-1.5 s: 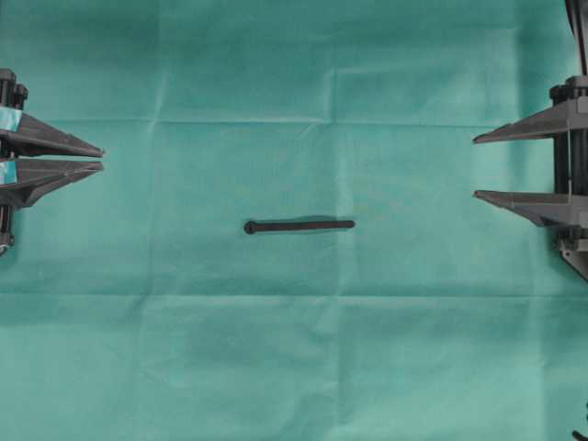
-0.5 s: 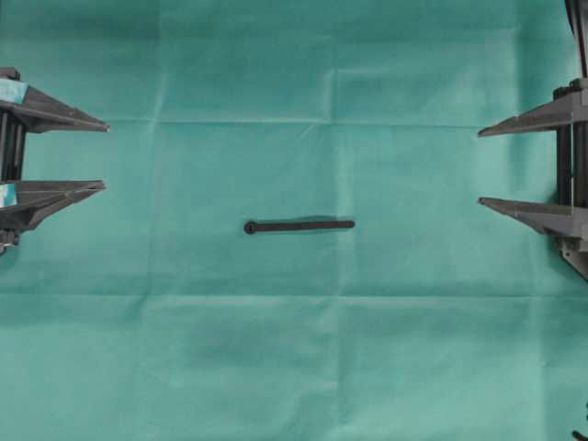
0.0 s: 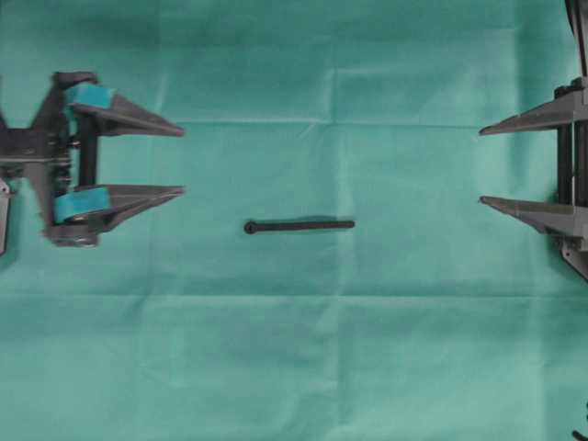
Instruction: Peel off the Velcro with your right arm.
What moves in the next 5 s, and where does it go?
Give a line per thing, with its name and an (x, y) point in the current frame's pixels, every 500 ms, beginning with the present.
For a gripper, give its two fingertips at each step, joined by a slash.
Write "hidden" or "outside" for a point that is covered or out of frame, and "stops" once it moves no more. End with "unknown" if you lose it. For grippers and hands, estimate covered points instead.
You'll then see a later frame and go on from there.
black Velcro strap: (300, 226) (300, 226) (300, 226) (300, 226) (300, 226) (300, 226) (300, 226) (300, 226) (303, 224) (310, 218) (308, 211)
robot's left gripper: (187, 127)/(182, 200) (256, 142)/(254, 212) (276, 162)/(275, 227) (285, 169)/(286, 229) (302, 186)/(304, 240) (309, 197)/(311, 249) (308, 204)/(310, 254) (309, 219)/(310, 245) (308, 231)/(308, 237) (319, 222)/(319, 229) (314, 216)/(314, 223)
robot's right gripper: (493, 203)/(489, 129) (492, 205)/(489, 132) (492, 206)/(488, 133) (492, 206)/(488, 133) (491, 208)/(487, 136) (490, 209)/(486, 137) (490, 209)/(487, 137) (491, 209)/(487, 137) (491, 210)/(488, 139) (496, 214)/(493, 141) (503, 215)/(501, 136)

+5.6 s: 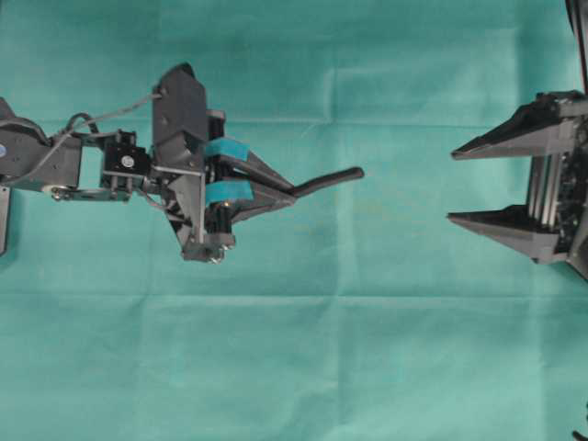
robot's right gripper: (459, 223)/(460, 152) (415, 225)/(412, 160) (398, 210)/(396, 146) (387, 210)/(384, 147) (374, 213)/(370, 151) (370, 215)/(365, 154) (367, 192)/(366, 161) (356, 186)/(355, 156) (353, 169)/(353, 162) (345, 159)/(345, 155) (345, 156)/(345, 156)

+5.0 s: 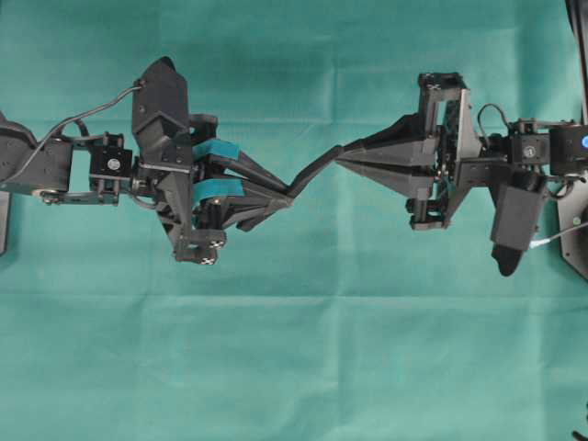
black Velcro strap: (295, 186) (295, 187) (295, 190) (297, 192) (298, 194) (298, 195) (298, 197) (297, 199) stops
robot's right gripper: (345, 156)/(345, 156) (345, 157)/(345, 157) (338, 177)/(338, 177) (328, 193)/(327, 192) (323, 213)/(323, 212) (309, 221)/(309, 220) (299, 221)/(299, 221) (294, 223)/(293, 222) (289, 230)/(289, 229) (290, 231)/(290, 231) (308, 233)/(308, 233)

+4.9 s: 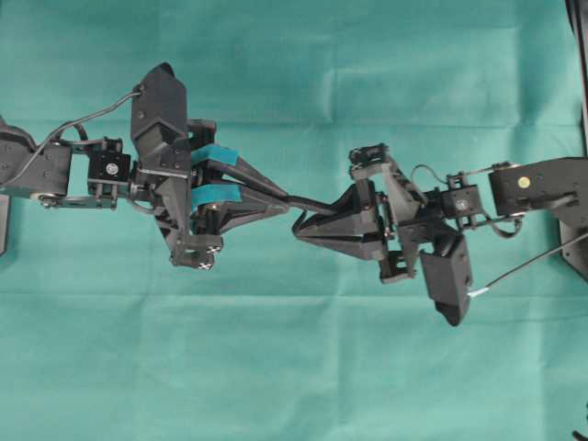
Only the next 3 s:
robot's right gripper: (303, 233)/(303, 233) (326, 233)/(326, 233) (334, 233)/(334, 233) (349, 242)/(344, 224) (367, 237)/(363, 218) (380, 210)/(378, 191) (394, 194)/(393, 173)

